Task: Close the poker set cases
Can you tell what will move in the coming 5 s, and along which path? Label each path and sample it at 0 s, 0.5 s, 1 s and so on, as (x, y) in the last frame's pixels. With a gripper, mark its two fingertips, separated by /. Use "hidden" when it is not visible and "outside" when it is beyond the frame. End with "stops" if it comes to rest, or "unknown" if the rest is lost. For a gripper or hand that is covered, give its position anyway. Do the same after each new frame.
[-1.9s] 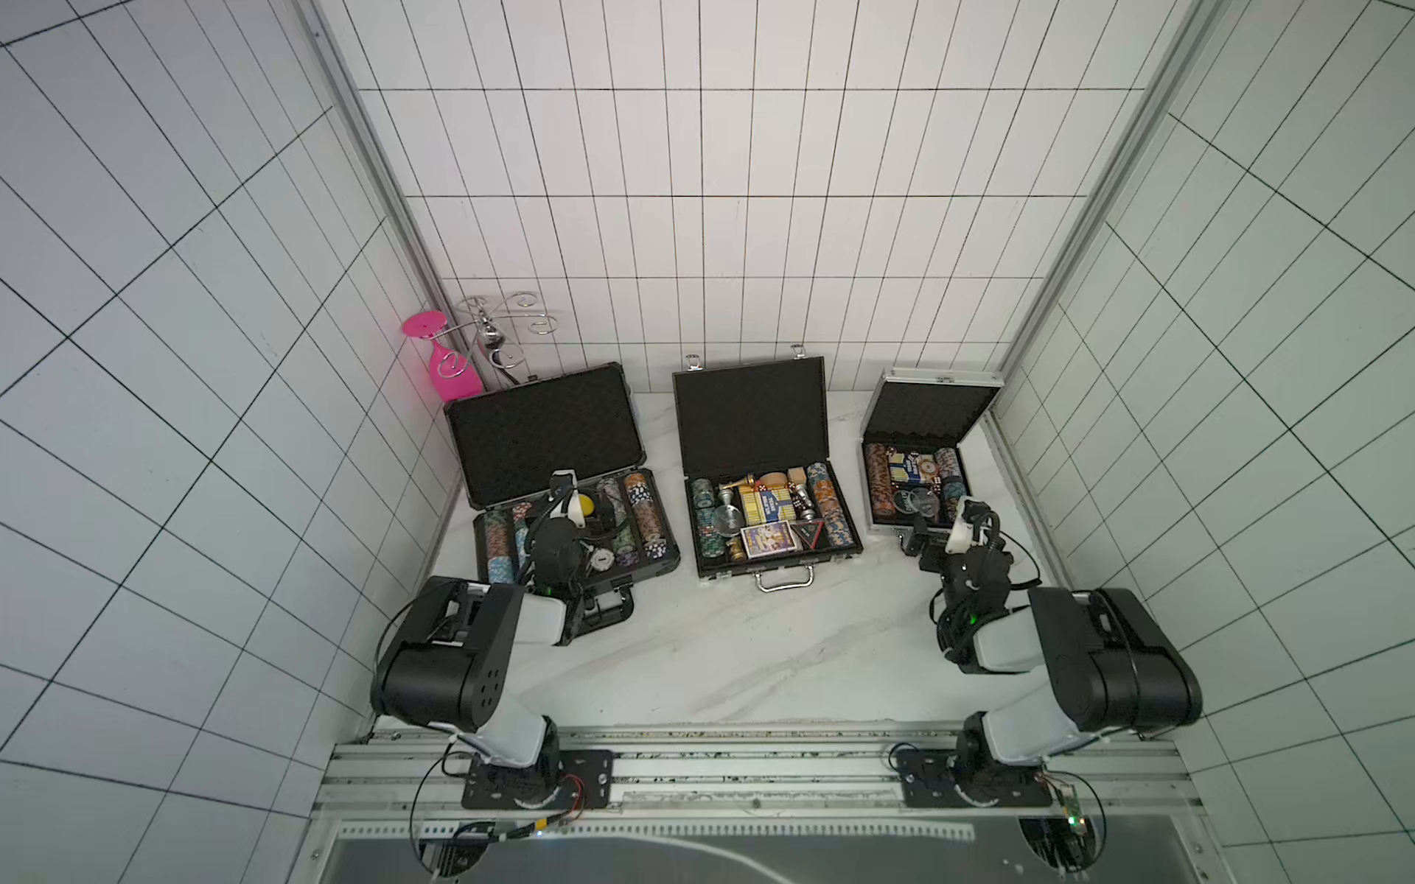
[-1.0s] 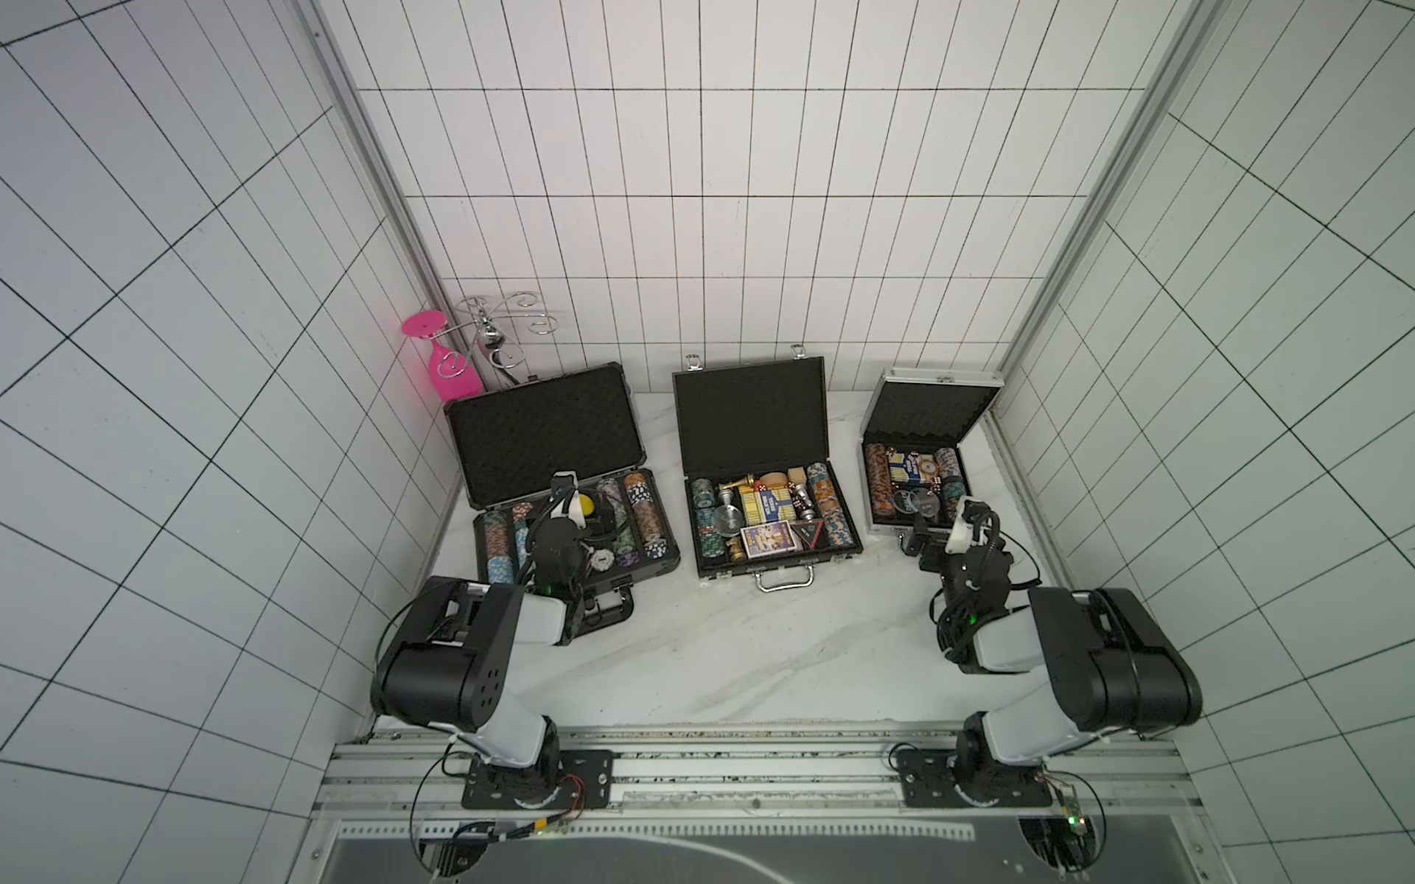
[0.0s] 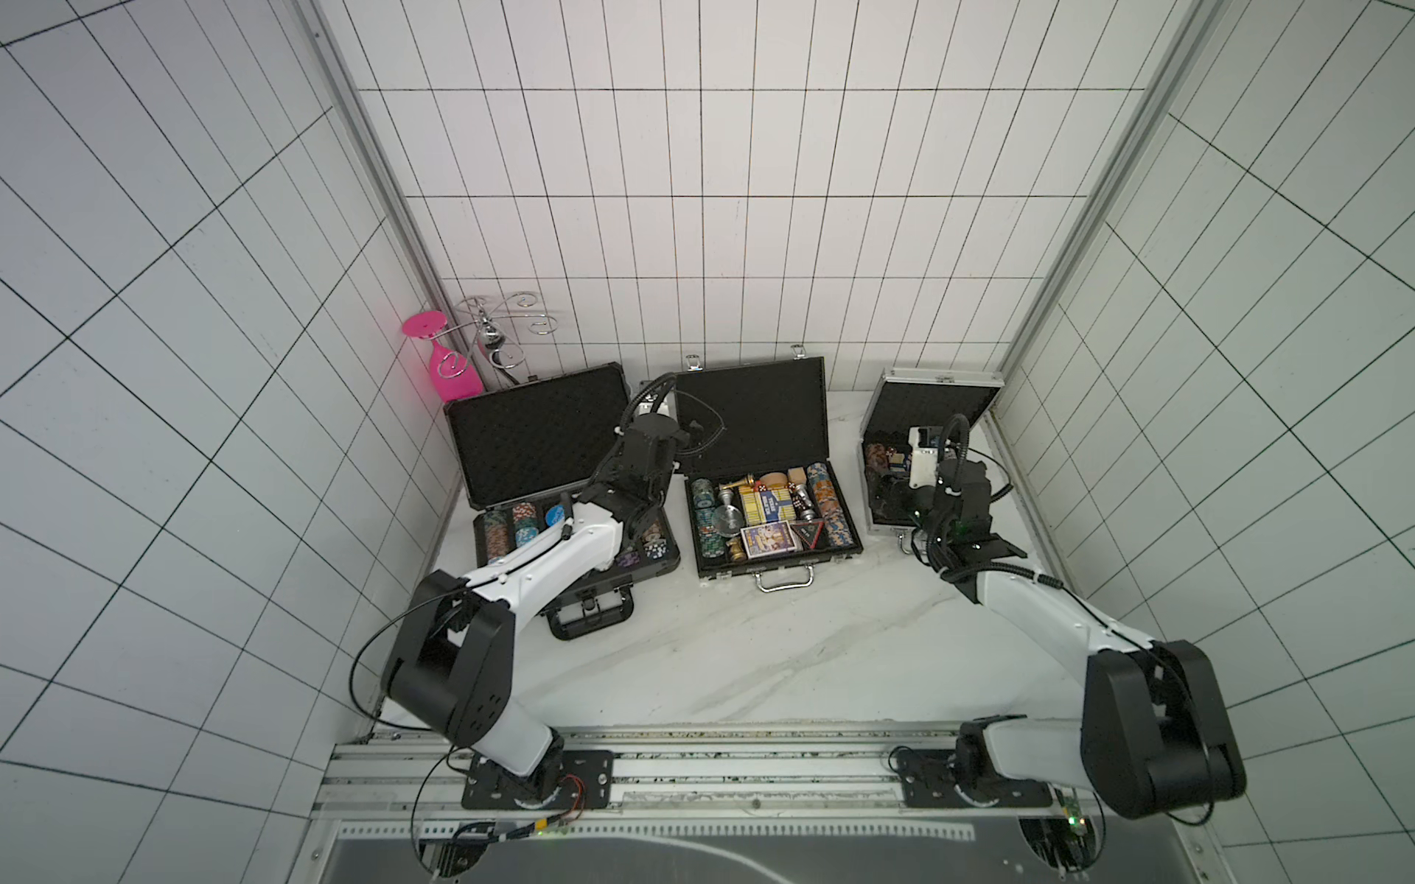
black poker case with silver handle: (765, 471) (765, 471) (765, 471) (765, 471) (765, 471) (768, 476) (777, 492) (783, 502) stops
robot's left gripper: (636, 424)/(688, 423) (664, 443)/(695, 438) (672, 434)/(697, 429) (680, 432)/(695, 430) (684, 431)/(685, 431) (684, 435)/(685, 435) (696, 455)/(697, 455) (695, 463)/(697, 463) stops
robot's right gripper: (868, 468)/(909, 467) (833, 492)/(865, 488) (829, 496)/(859, 493) (828, 492)/(857, 489) (828, 492)/(856, 489) (831, 489)/(860, 487) (848, 484)/(882, 485) (892, 392)/(922, 399) (871, 392)/(896, 401) (866, 394)/(886, 402) (859, 398)/(878, 406)

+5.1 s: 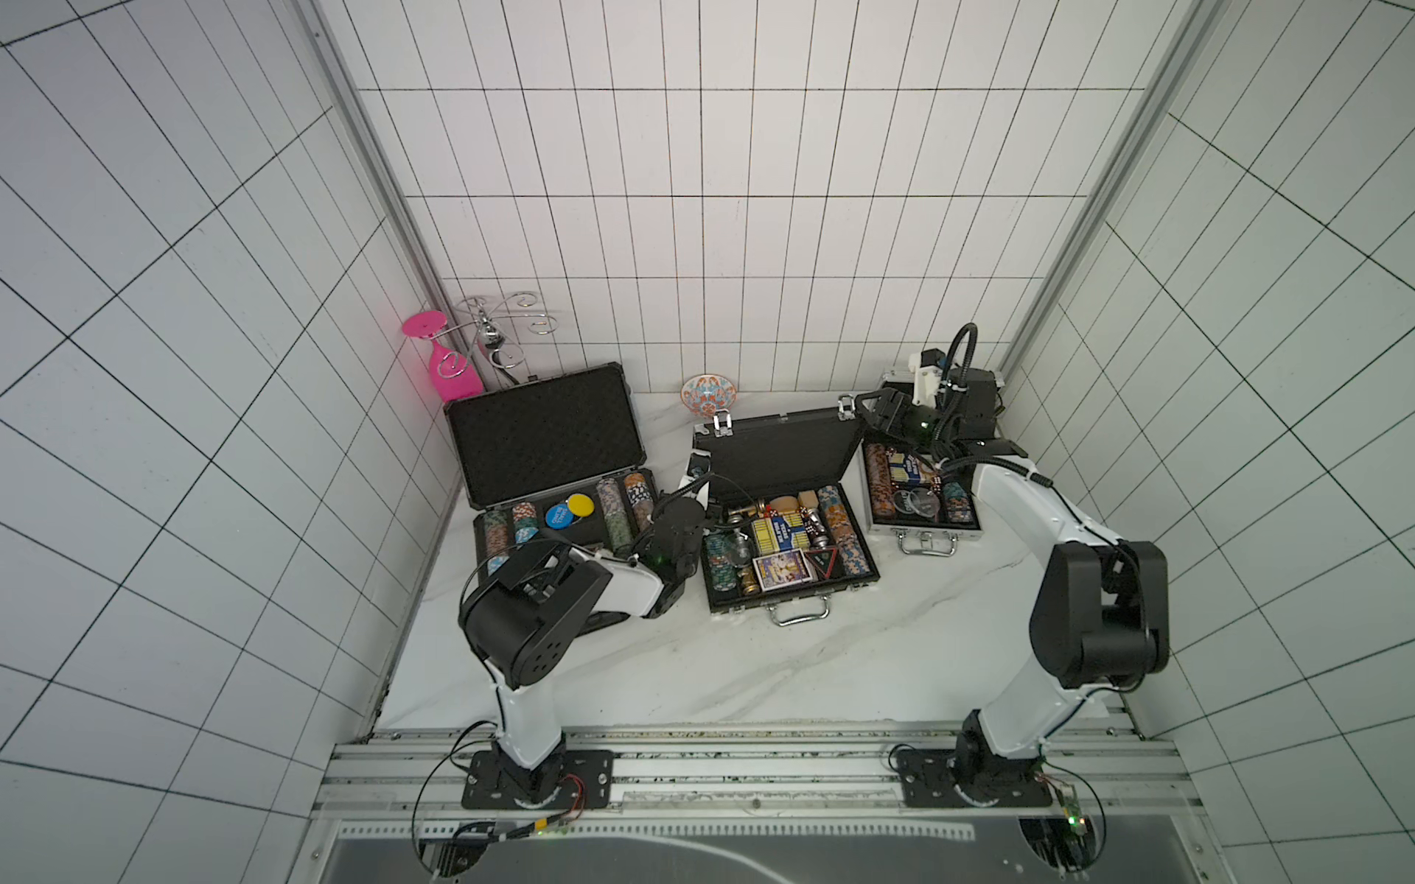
robot's left gripper: (696, 470)/(697, 470) (696, 471)/(698, 471) (683, 469)/(719, 476) (661, 480)/(699, 481) (671, 437)/(711, 436) (676, 433)/(704, 432) (685, 432)/(696, 432) (687, 426)/(697, 427) (692, 442)/(698, 443) (705, 462)/(709, 463) (705, 474)/(707, 474)
robot's right gripper: (856, 399)/(876, 407) (849, 397)/(866, 404) (850, 406)/(865, 413) (851, 420)/(867, 428) (841, 427)/(859, 433) (839, 428)/(857, 433) (835, 432)/(854, 437) (837, 448)/(856, 453) (851, 444)/(874, 448) (869, 395)/(898, 398) (857, 402)/(885, 405)

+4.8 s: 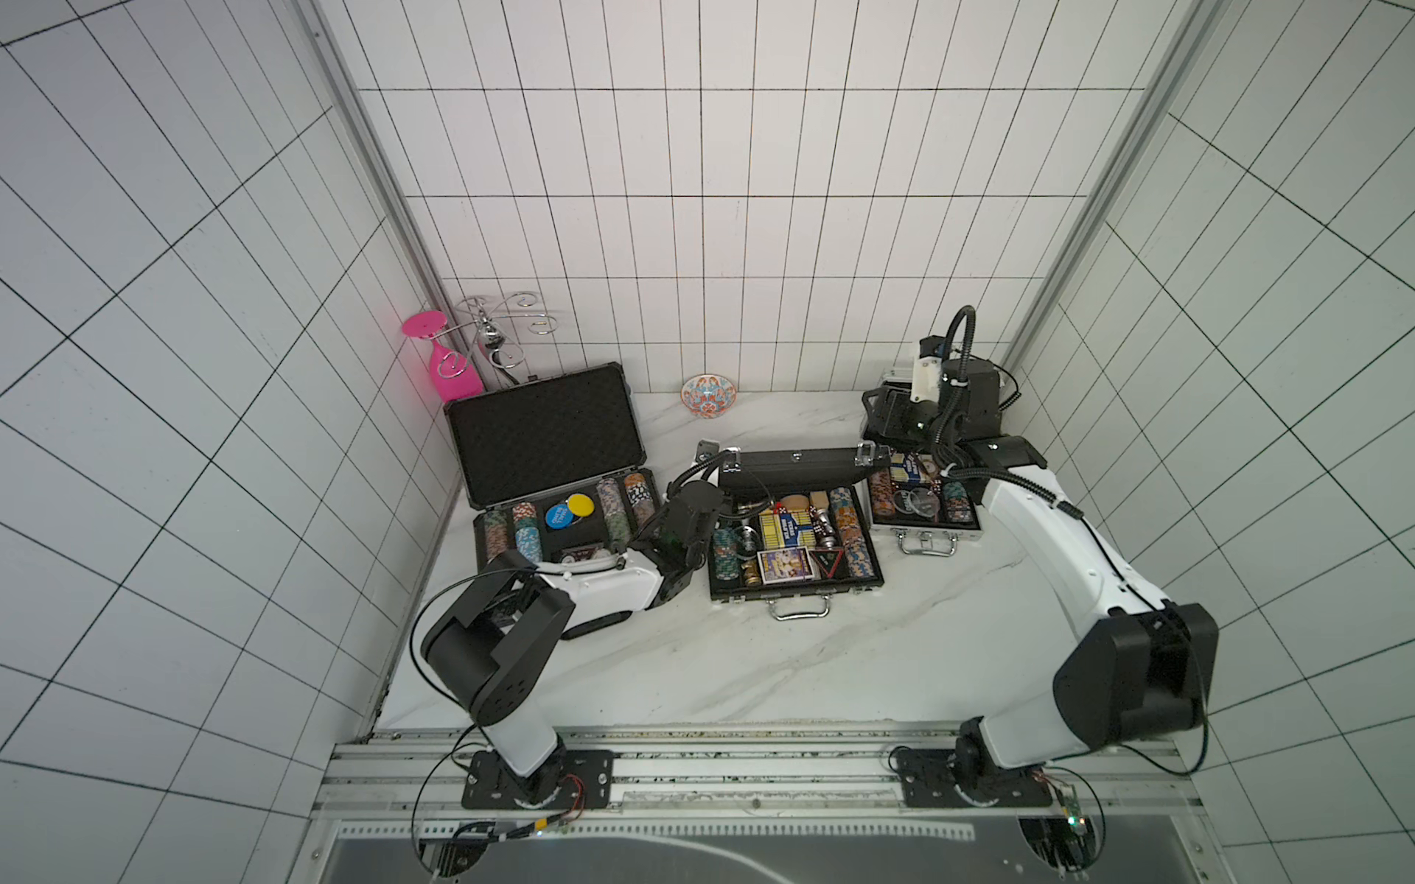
robot's left gripper: (705, 470)/(708, 470) (704, 487)/(706, 487) (692, 528)/(706, 531) (684, 561)/(700, 562) (661, 557)/(686, 555) (707, 542)/(719, 542) (710, 552)/(719, 553) (710, 552)/(720, 552) (708, 550)/(717, 550) (705, 544)/(720, 544) (711, 529)/(730, 529)
robot's right gripper: (864, 395)/(894, 398) (851, 444)/(878, 448) (848, 471)/(873, 477) (847, 470)/(872, 476) (845, 473)/(871, 479) (825, 481)/(851, 484) (820, 506)/(847, 509) (844, 538)/(875, 543) (836, 532)/(861, 537) (824, 514)/(849, 517) (833, 506)/(861, 507)

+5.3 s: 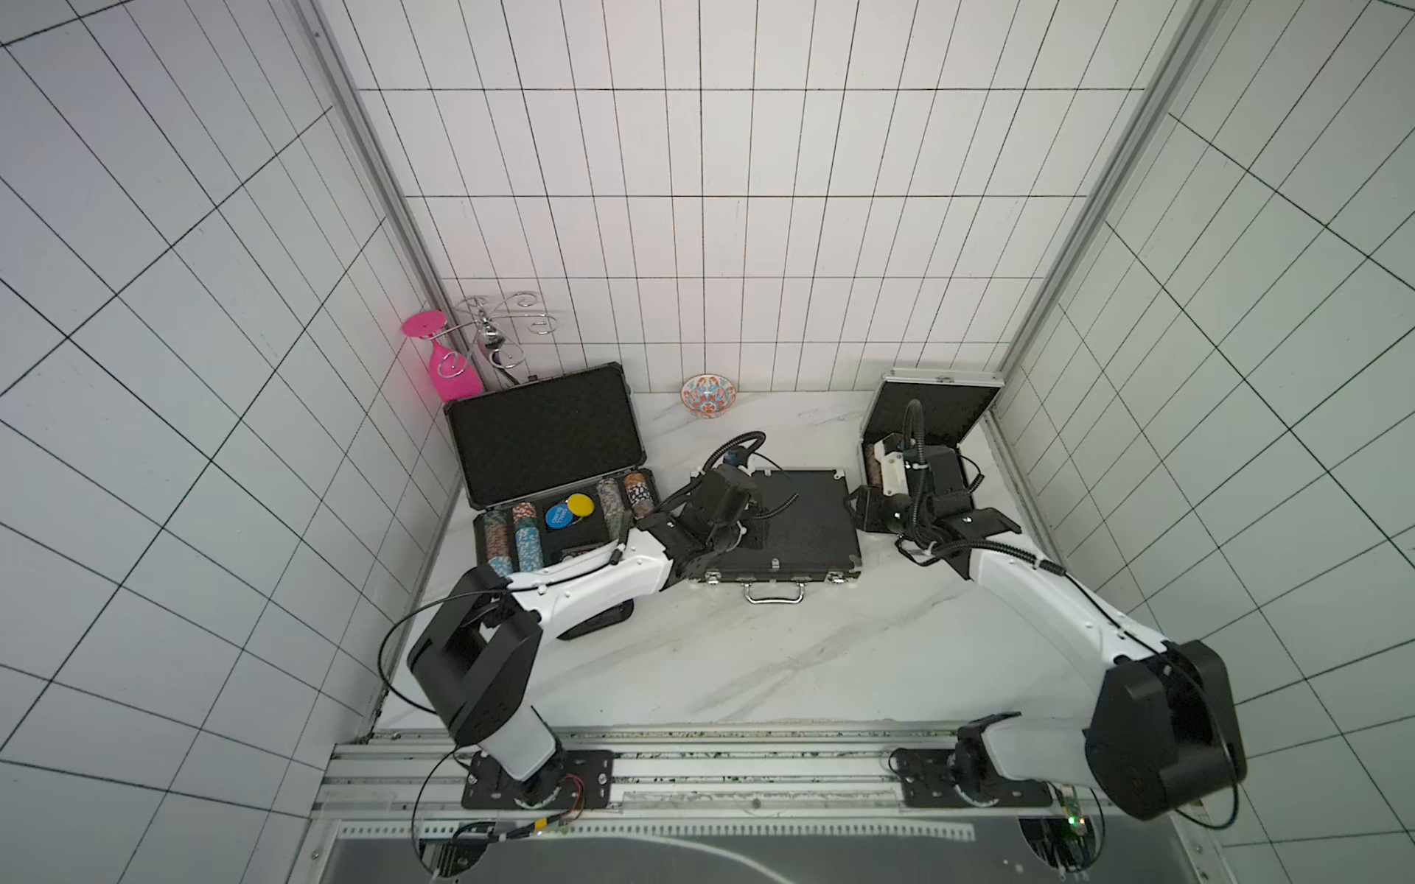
robot's left gripper: (754, 510)/(766, 511) (731, 547)/(743, 548) (715, 550)/(729, 551) (698, 553)/(728, 555) (690, 585)/(718, 586) (693, 592)/(718, 592) (685, 580)/(712, 579) (679, 592)/(701, 591) (677, 587)/(700, 587) (698, 586)/(707, 586) (703, 586)/(709, 586)
robot's right gripper: (843, 502)/(864, 503) (791, 521)/(806, 519) (768, 547)/(774, 546) stops

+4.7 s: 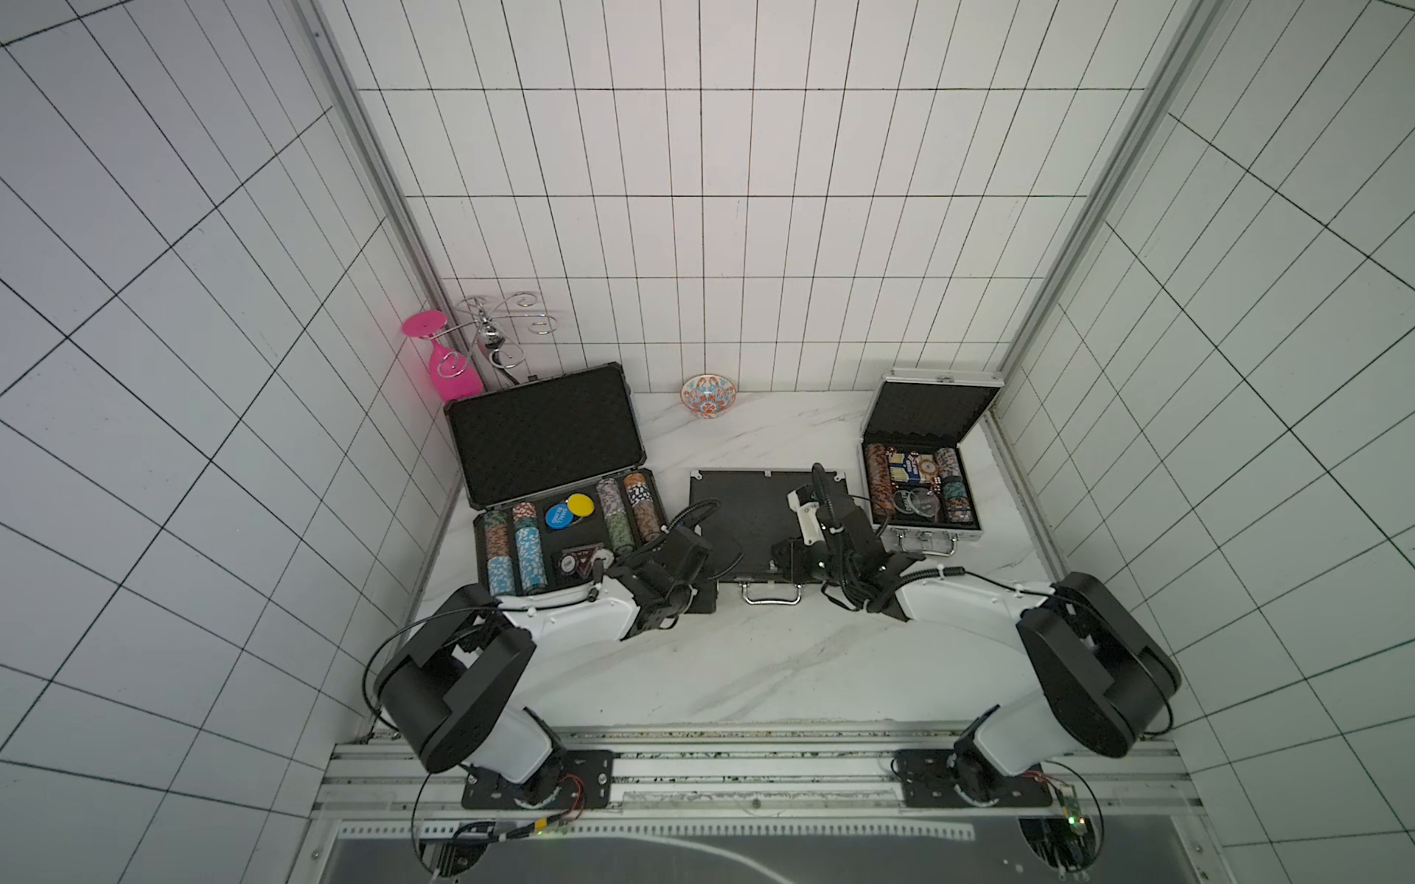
robot's left gripper: (701, 586)/(709, 586) (705, 585)/(710, 585) (702, 581)/(710, 581) (708, 567)/(714, 567) (715, 586)/(716, 586) (717, 588)/(717, 588) (712, 551)/(720, 552) (690, 577)/(705, 574) (710, 580)/(710, 579) stops

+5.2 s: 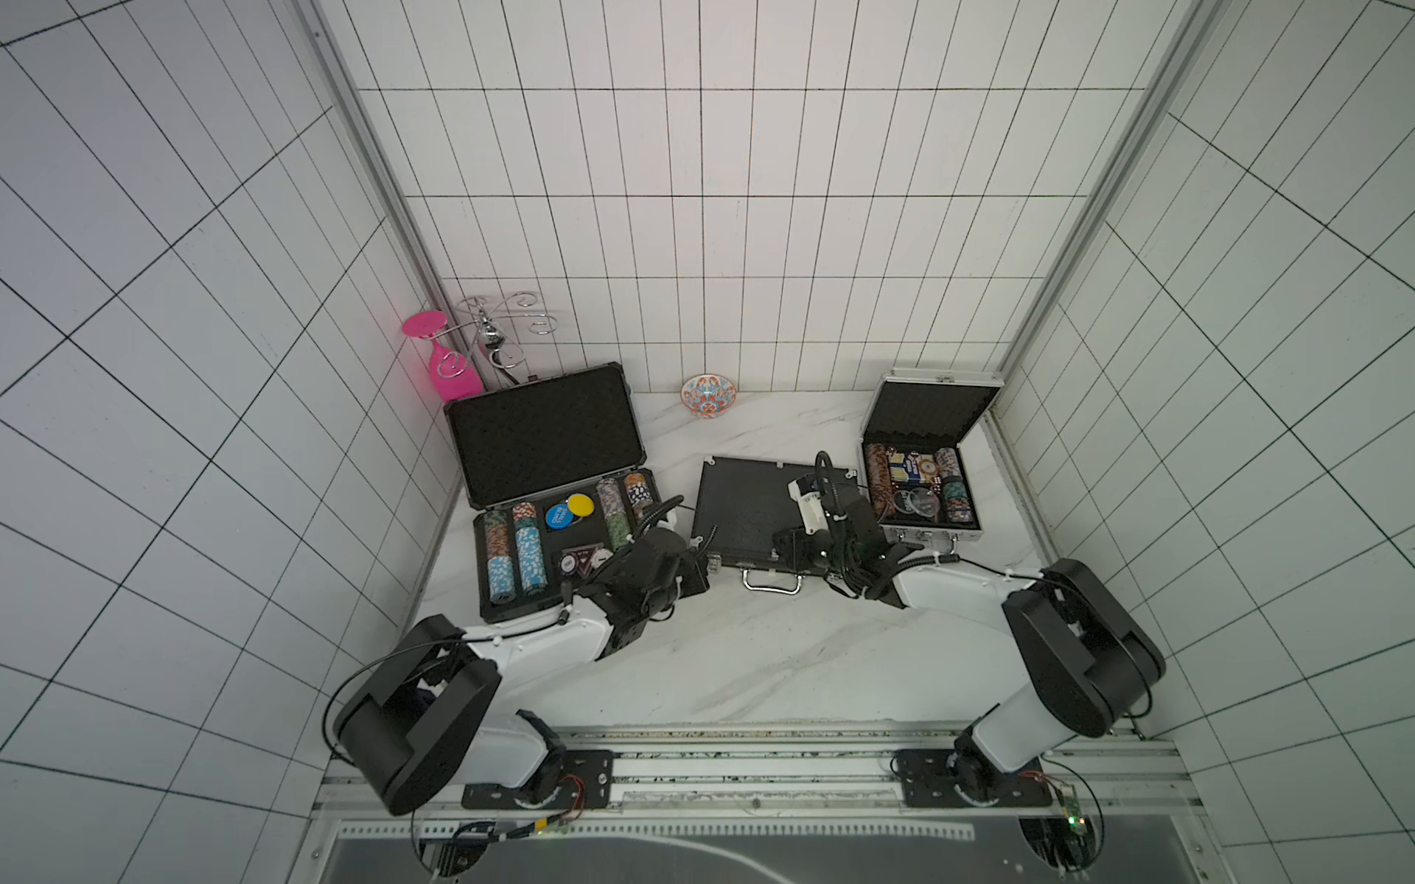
robot's left gripper: (700, 560)/(706, 559) (687, 533)/(714, 538) (732, 515)/(743, 518) (734, 521)/(743, 521) (735, 519)/(743, 520) (736, 518)/(743, 519) (736, 518)/(743, 519) (736, 519)/(744, 519) (736, 519)/(743, 519) (738, 522)/(744, 522) (746, 529)/(753, 530)
robot's right gripper: (777, 541)/(781, 540) (777, 541)/(781, 540) (781, 541)/(785, 540) (795, 544)/(799, 544) (830, 552)/(833, 552) (830, 559)/(833, 559) (835, 609)/(838, 609) (847, 620)/(850, 620) (836, 592)/(837, 592) (832, 577)/(833, 577) (838, 578)/(839, 578)

